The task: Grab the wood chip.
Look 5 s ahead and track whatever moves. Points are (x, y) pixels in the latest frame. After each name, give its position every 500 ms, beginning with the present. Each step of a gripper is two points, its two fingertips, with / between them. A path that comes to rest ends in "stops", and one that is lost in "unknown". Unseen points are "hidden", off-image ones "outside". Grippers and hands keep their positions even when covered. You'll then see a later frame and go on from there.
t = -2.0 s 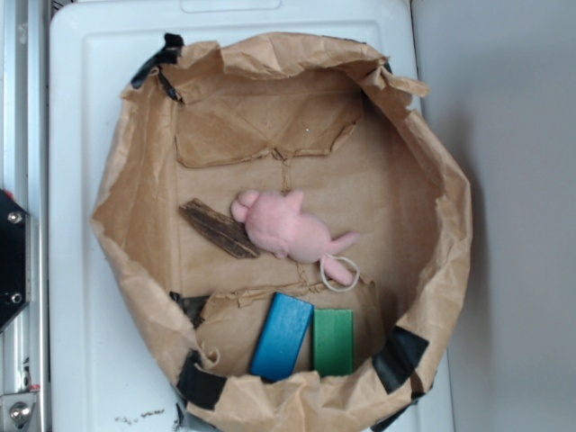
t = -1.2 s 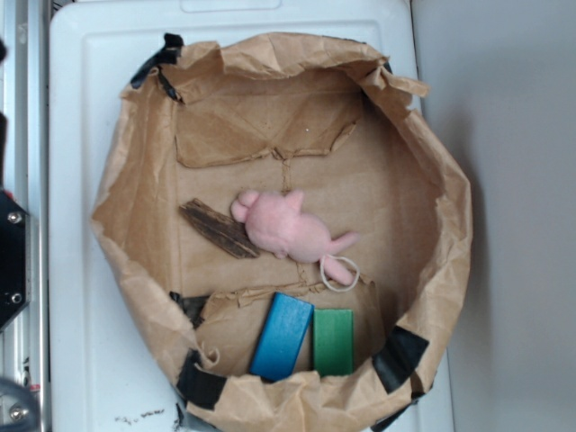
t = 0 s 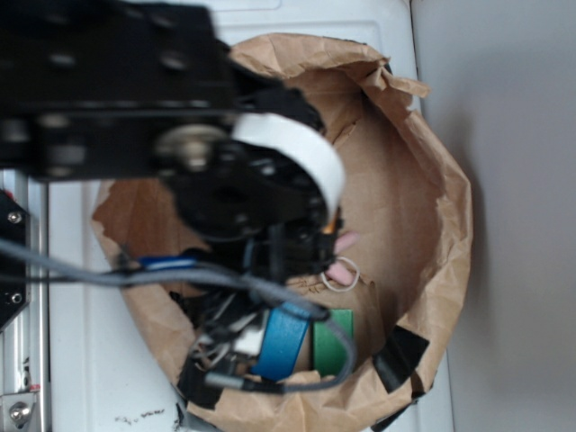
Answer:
brown wood chip: hidden (220, 229) (220, 229) (220, 229) (205, 217) (190, 204) (185, 197) stops
pink plush bunny: (288, 230) (288, 230) (288, 230) (288, 230) (291, 230) (295, 229) (301, 229) (301, 229) (274, 213) (264, 206) (264, 206)
black robot gripper: (276, 171)/(248, 293) (284, 168)/(257, 285) (272, 166)/(245, 271) (272, 155)/(238, 248) (270, 161)/(233, 247) (266, 171)/(230, 249) (255, 185)/(236, 236) (259, 167)/(240, 228) (273, 122)/(249, 218) (274, 97)/(245, 209) (249, 103)/(216, 208)

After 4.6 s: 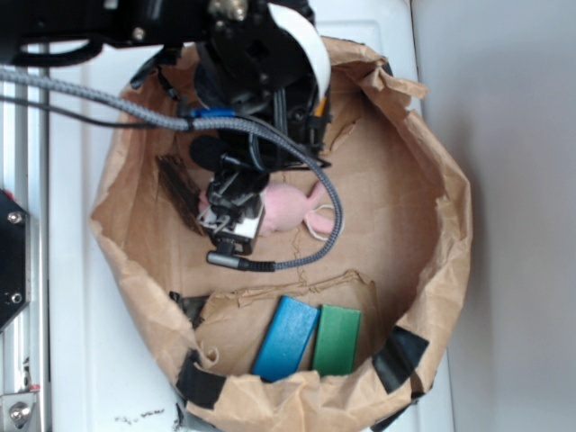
pink plush bunny: (264, 206) (264, 206) (264, 206) (264, 206) (264, 206) (264, 208) (268, 218) (280, 214) (315, 189) (310, 210) (305, 231)
black robot gripper: (272, 95)/(243, 207) (243, 105)/(210, 208) (215, 115)/(176, 209) (206, 132)/(166, 226) (213, 154)/(177, 244) (222, 171)/(194, 250) (220, 200)/(207, 239) (234, 197)/(220, 233) (272, 176)/(258, 212) (261, 158)/(237, 213) (250, 140)/(216, 214)

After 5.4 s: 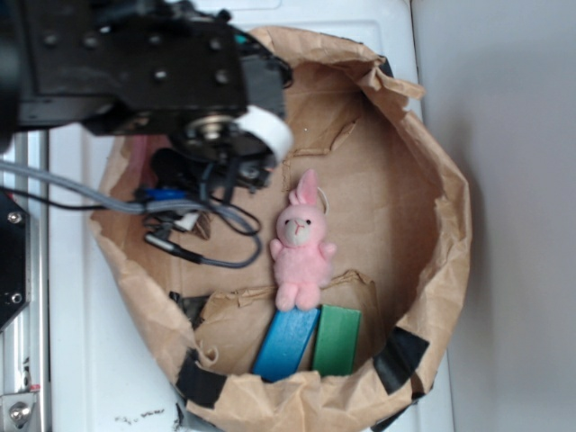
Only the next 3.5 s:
brown wood chip: (186, 199) (186, 197) (189, 195) (197, 195) (203, 197) hidden hidden hidden
black robot gripper: (241, 126)/(199, 214) (220, 129)/(178, 214) (214, 136)/(171, 221) (216, 146)/(177, 232) (219, 167)/(191, 232) (218, 192)/(206, 219) (224, 196)/(212, 223) (237, 157)/(224, 189)

